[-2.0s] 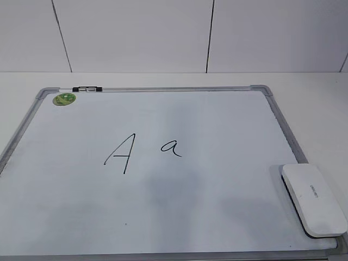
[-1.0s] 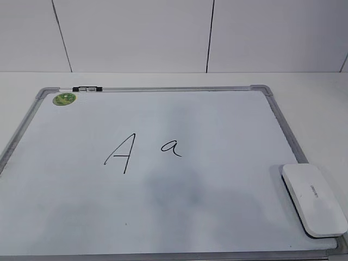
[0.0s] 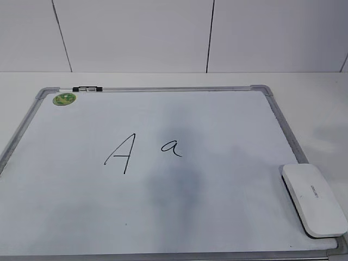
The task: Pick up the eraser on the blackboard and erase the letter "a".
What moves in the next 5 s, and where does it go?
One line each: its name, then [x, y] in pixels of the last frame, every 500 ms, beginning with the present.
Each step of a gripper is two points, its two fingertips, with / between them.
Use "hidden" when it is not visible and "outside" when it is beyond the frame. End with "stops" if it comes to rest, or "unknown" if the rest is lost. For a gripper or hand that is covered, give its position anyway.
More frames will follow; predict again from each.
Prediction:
right gripper: outside outside [346, 144]/[347, 142] [339, 164]/[347, 162] [327, 182]/[347, 180] [312, 196]/[347, 195] [303, 203]/[347, 202] [297, 204]/[345, 202] [292, 204]/[341, 202] stops

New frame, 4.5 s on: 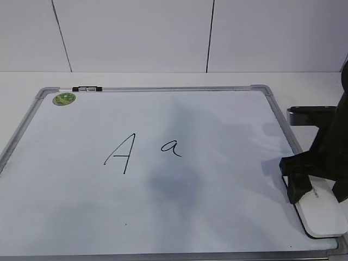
white board eraser: [314, 200] [314, 200] [314, 200] [314, 200] [307, 187] [299, 174] [292, 167] [287, 170] [282, 173] stops
right gripper: [292, 203]/[340, 202] [292, 204]/[340, 202] [293, 205]/[340, 202] [293, 206]/[340, 203] [285, 191]/[333, 187] [277, 177]/[325, 170] [270, 170]/[318, 161] [265, 173]/[312, 162] [261, 176]/[308, 163] stops

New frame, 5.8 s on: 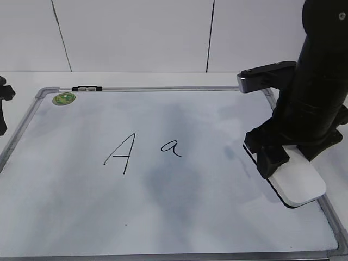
white board eraser: [285, 173] [285, 173] [285, 173] [281, 169] [244, 136] [223, 137] [214, 141] [211, 145] [205, 149] [187, 158] [180, 162]
left gripper: [3, 134]/[0, 135] [8, 149]/[4, 149] [10, 152]/[6, 153] stops
right gripper: [265, 178]/[310, 161] [265, 178]/[310, 161] [265, 178]/[310, 161] [261, 174]/[305, 157] [227, 140]/[265, 124] [208, 141]/[241, 126] [200, 145]/[232, 131] [197, 150]/[229, 135] [192, 155]/[223, 140] [174, 165]/[204, 146] [166, 169]/[197, 150]

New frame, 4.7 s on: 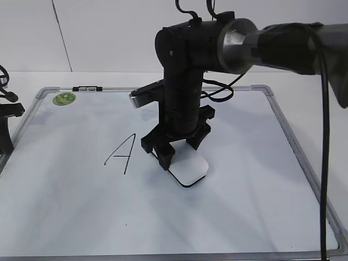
white board eraser: [179, 162] [180, 162] [184, 159] [189, 156] [202, 149] [216, 143] [225, 116] [249, 85] [281, 87] [291, 110] [286, 130]
right gripper: [166, 170]/[196, 150] [166, 169]/[197, 150] [170, 165]/[202, 148] [175, 161]/[207, 146] [188, 155]/[219, 140] [202, 148]/[233, 135] [210, 119]/[245, 107] [231, 89]/[270, 78] [263, 90]/[303, 83] [272, 112]/[312, 107] [268, 132]/[306, 127]

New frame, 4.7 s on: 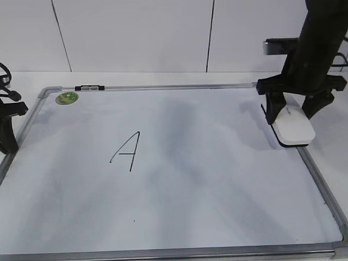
white board eraser: [288, 122] [284, 135] [283, 138] stops
left gripper: [15, 152]/[9, 153] [15, 152]/[9, 153] [15, 152]/[9, 153] [15, 152]/[9, 153] [15, 152]/[9, 153] [15, 152]/[9, 153] [13, 151]/[7, 152] [8, 149]/[3, 150] outside outside outside
right gripper: [270, 124]/[309, 119] [266, 138]/[303, 134] [265, 141]/[302, 136] [266, 142]/[302, 137] [266, 144]/[302, 139] [267, 137]/[303, 133] [267, 115]/[303, 112] [269, 86]/[307, 83] [275, 69]/[314, 68] [294, 31]/[335, 31] outside

